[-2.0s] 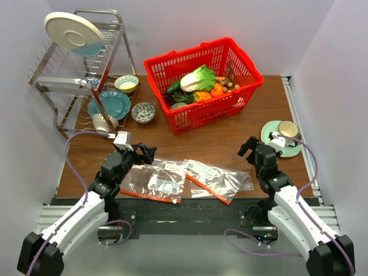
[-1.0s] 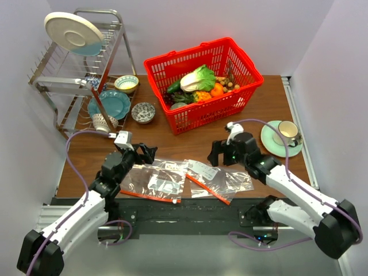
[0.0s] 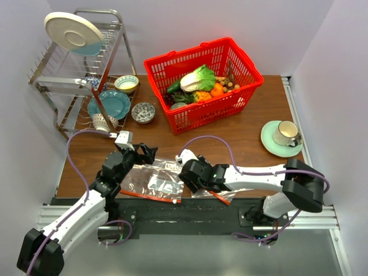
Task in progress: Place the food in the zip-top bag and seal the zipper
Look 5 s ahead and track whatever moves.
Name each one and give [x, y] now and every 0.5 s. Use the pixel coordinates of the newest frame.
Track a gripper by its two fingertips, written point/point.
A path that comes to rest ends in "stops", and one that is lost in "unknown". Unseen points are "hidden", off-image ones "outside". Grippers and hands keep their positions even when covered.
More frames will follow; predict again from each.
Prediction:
clear zip-top bag with orange zipper: [217, 181] [218, 180] [219, 179] [219, 179] [219, 179] [218, 178] [218, 176] [218, 175] [212, 173] [204, 166] [194, 156]
clear zip-top bag with orange zipper: [154, 179] [154, 179] [154, 179] [154, 179] [154, 179] [154, 179] [154, 179] [154, 179] [151, 180] [146, 180] [141, 179]
robot's left gripper: [139, 145]/[156, 147] [139, 145]/[156, 147] [139, 145]/[156, 148] [140, 145]/[156, 148] [140, 145]/[156, 148] [140, 145]/[156, 148] [140, 145]/[156, 148] [140, 145]/[156, 148] [146, 144]/[162, 149] [159, 137]/[170, 147] [168, 125]/[174, 143]
robot's right gripper: [191, 183]/[203, 171] [195, 179]/[199, 176] [197, 171]/[197, 171] [194, 177]/[206, 166] [194, 179]/[206, 167] [198, 175]/[208, 166] [202, 172]/[209, 166] [204, 166]/[204, 166] [196, 163]/[196, 163] [199, 153]/[199, 153] [198, 141]/[198, 141]

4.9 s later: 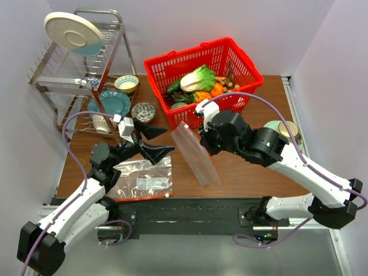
clear zip-top bag with orange zipper: [197, 155] [187, 159] [181, 163] [183, 171] [185, 173] [186, 173] [186, 172] [183, 171] [181, 169] [180, 168] [176, 166]
robot's left gripper: [167, 129]/[174, 146] [168, 119]/[174, 141] [164, 129]/[169, 156] [169, 141]/[170, 156] [169, 149]/[169, 157] [169, 149]/[169, 158] [170, 148]/[170, 158] [170, 152]/[170, 152] [175, 149]/[175, 149] [175, 149]/[175, 149] [175, 146]/[175, 146]
robot's right gripper: [201, 142]/[201, 142] [192, 147]/[192, 147] [189, 151]/[189, 151] [186, 160]/[186, 160] [186, 160]/[186, 160] [186, 161]/[186, 161] [189, 160]/[189, 160] [189, 159]/[190, 158] [184, 168]/[187, 153] [178, 158]/[182, 145] [171, 156]/[174, 144]

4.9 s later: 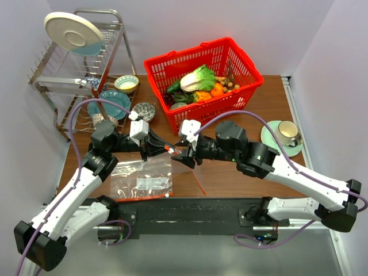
clear zip-top bag with orange zipper: [176, 166] [174, 163] [173, 161] [173, 161] [171, 161] [169, 160] [168, 158] [166, 155] [164, 153] stops
robot's left gripper: [175, 147]/[175, 147] [176, 144]/[176, 144] [175, 142]/[175, 142] [175, 143]/[175, 143] [175, 142]/[175, 142] [172, 140]/[172, 140] [168, 136]/[168, 136] [165, 132]/[165, 132] stops
robot's right gripper: [172, 157]/[175, 145] [170, 146]/[172, 142] [169, 150]/[172, 139] [170, 145]/[171, 142] [173, 145]/[174, 142] [178, 151]/[179, 148] [185, 164]/[186, 161] [194, 177]/[195, 174] [196, 182]/[197, 179] [196, 184]/[200, 176] [189, 157]/[194, 148]

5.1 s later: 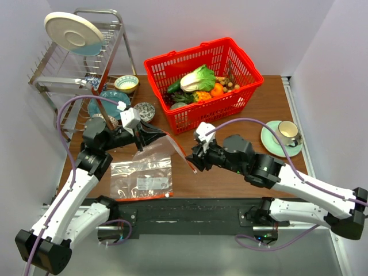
robot's right gripper: [186, 157]/[191, 149] [182, 156]/[186, 148] [182, 154]/[186, 148] [183, 152]/[188, 145] [184, 151]/[188, 144] [184, 151]/[189, 144] [183, 152]/[187, 145] [182, 152]/[185, 146] [180, 152]/[184, 147] [182, 151]/[186, 145] [180, 154]/[183, 149]

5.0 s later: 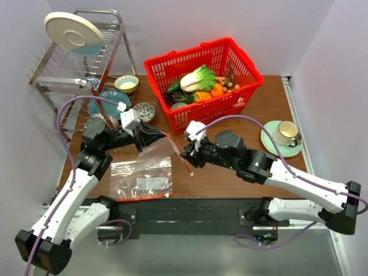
clear zip-top bag with orange zipper: [162, 152] [162, 152] [162, 152] [162, 152] [160, 152] [164, 153] [164, 159] [166, 160] [165, 161] [166, 161] [166, 156]
robot's left gripper: [167, 133]/[167, 133] [166, 133]/[166, 133] [166, 133]/[166, 133] [166, 134]/[166, 134] [166, 134]/[166, 134] [167, 134]/[167, 134] [168, 140]/[168, 140] stops
robot's right gripper: [180, 155]/[183, 149] [180, 155]/[183, 149] [180, 155]/[185, 147] [182, 153]/[185, 147] [179, 155]/[183, 149] [184, 155]/[189, 148] [186, 167]/[190, 156] [182, 170]/[185, 162] [182, 167]/[185, 160] [181, 168]/[185, 159] [181, 164]/[184, 159]

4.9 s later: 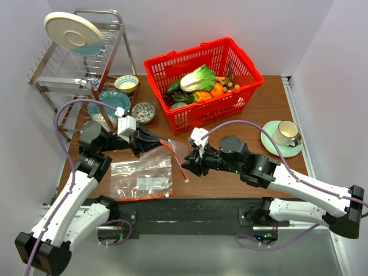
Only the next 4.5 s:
clear zip-top bag with orange zipper: [165, 158] [168, 151] [168, 150] [167, 150] [169, 145] [173, 145] [170, 145] [163, 144] [139, 143] [130, 144]
robot's left gripper: [168, 141]/[168, 141] [168, 140]/[168, 140] [170, 138]/[170, 138] [169, 128]/[170, 130] [132, 119]/[151, 127] [144, 130]/[156, 137] [163, 137]/[171, 142] [168, 138]/[168, 138] [148, 119]/[148, 119] [136, 134]/[136, 134]
robot's right gripper: [181, 165]/[184, 159] [179, 162]/[182, 157] [181, 151]/[184, 146] [183, 149]/[183, 149] [183, 148]/[183, 148] [176, 144]/[176, 144] [172, 139]/[172, 139] [172, 137]/[172, 137] [160, 136]/[160, 136] [156, 143]/[156, 143]

